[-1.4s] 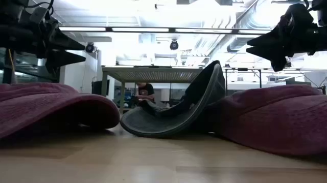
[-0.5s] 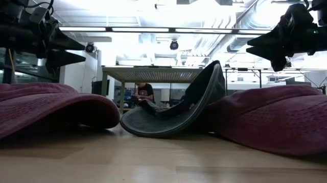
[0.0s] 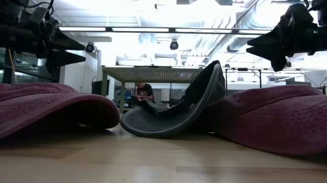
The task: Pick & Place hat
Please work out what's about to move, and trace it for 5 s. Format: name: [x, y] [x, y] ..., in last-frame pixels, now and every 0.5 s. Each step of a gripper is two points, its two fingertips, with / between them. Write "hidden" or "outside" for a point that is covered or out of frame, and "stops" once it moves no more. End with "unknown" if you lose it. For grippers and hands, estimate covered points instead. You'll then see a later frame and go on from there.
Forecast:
robot's right gripper: [247, 44]/[246, 50] [247, 44]/[246, 50] [247, 44]/[246, 50] [247, 44]/[246, 50] [247, 44]/[246, 50] [247, 44]/[246, 50] [248, 43]/[247, 49] [247, 46]/[246, 51] [251, 52]/[256, 55] [269, 61]/[277, 62] [285, 77]/[294, 76]

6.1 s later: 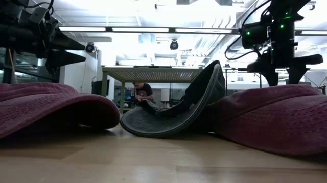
maroon baseball cap: hidden hidden hidden hidden [271, 98] [276, 85] [272, 80] [273, 79] stops
robot's left gripper: [85, 60]/[84, 50] [85, 60]/[84, 50] [85, 60]/[84, 50] [85, 60]/[84, 50] [85, 60]/[84, 50] [85, 60]/[84, 50] [85, 60]/[84, 50] [85, 60]/[84, 50] [85, 60]/[85, 50] [87, 53]/[87, 42] [87, 53]/[87, 42]
robot's right gripper: [276, 94]/[291, 91] [274, 104]/[288, 101] [276, 104]/[285, 102] [280, 102]/[281, 101] [285, 89]/[285, 89] [290, 77]/[290, 77] [288, 72]/[289, 72] [289, 71]/[289, 71] stops

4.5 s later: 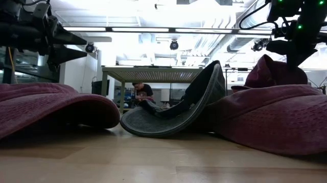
maroon baseball cap: [274, 78] [274, 78] [274, 78] [272, 76] [255, 66] [236, 54] [210, 27] [198, 8] [188, 19] [188, 18] [184, 25]
robot's left gripper: [87, 53]/[87, 42] [87, 52]/[87, 42] [88, 46]/[87, 35] [89, 42]/[91, 34] [100, 37]/[102, 28] [122, 30]/[126, 22] [134, 18]/[139, 15] outside [139, 4]/outside [144, 17]/[145, 2] [150, 18]/[151, 2]
robot's right gripper: [291, 69]/[291, 69] [291, 69]/[291, 69] [290, 69]/[291, 69] [289, 68]/[289, 68] [276, 58]/[277, 58] [254, 49]/[254, 49] [227, 27]/[228, 27] [214, 17]/[214, 17] [212, 28]/[212, 28] [212, 26]/[212, 27] [209, 34]/[209, 34]

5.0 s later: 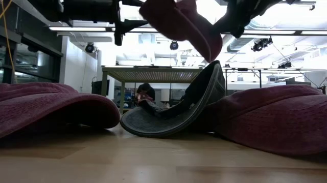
maroon baseball cap: [184, 24] [182, 29] [183, 29] [178, 22] [170, 8] [135, 24] [131, 31] [132, 26] [138, 29] [144, 26] [142, 22]
robot's left gripper: [150, 19]/[150, 4] [152, 28]/[154, 13] [152, 24]/[153, 21] [154, 9]/[154, 7] outside outside outside outside outside outside outside
robot's right gripper: [209, 33]/[209, 33] [208, 35]/[208, 35] [208, 35]/[208, 36] [213, 29]/[213, 30] [218, 8]/[217, 11] outside outside/[173, 3] outside outside outside outside

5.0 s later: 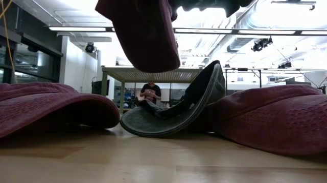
maroon baseball cap: [142, 22] [148, 31] [154, 39] [167, 30] [177, 47] [176, 56] [172, 58] [174, 59] stops
robot's left gripper: outside outside outside outside outside outside [90, 3]/[93, 1] [89, 4]/[92, 2] stops
robot's right gripper: outside [147, 13]/[147, 13] [157, 30]/[157, 30] [172, 20]/[172, 20] [181, 41]/[181, 41] [176, 55]/[176, 55] [171, 61]/[171, 61] [176, 58]/[176, 58] [177, 59]/[177, 59] [177, 58]/[177, 58] [173, 64]/[173, 64]

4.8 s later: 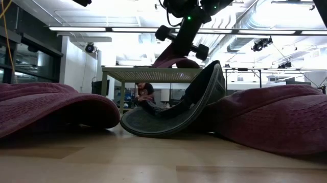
dark grey baseball cap: [181, 104] [181, 104] [181, 104] [181, 104] [181, 104] [181, 104] [181, 104] [181, 104] [181, 103] [180, 98] [185, 79]
robot's left gripper: [88, 5]/[92, 3] [87, 5]/[91, 3] [87, 6]/[90, 4] [86, 7]/[90, 5] [86, 7]/[89, 5] [88, 10]/[92, 8] [92, 14]/[96, 13] [100, 24]/[104, 23] [110, 37]/[115, 36] [110, 41]/[115, 41] [111, 40]/[117, 40]
robot's right gripper: [176, 59]/[176, 59] [173, 63]/[173, 63] [173, 56]/[177, 57] [172, 39]/[181, 42] [209, 33]/[214, 35] [237, 20]/[232, 21] [240, 65]/[232, 60] [228, 90]/[219, 79] [221, 92]/[212, 84] [218, 80]/[217, 79] [207, 46]/[206, 46]

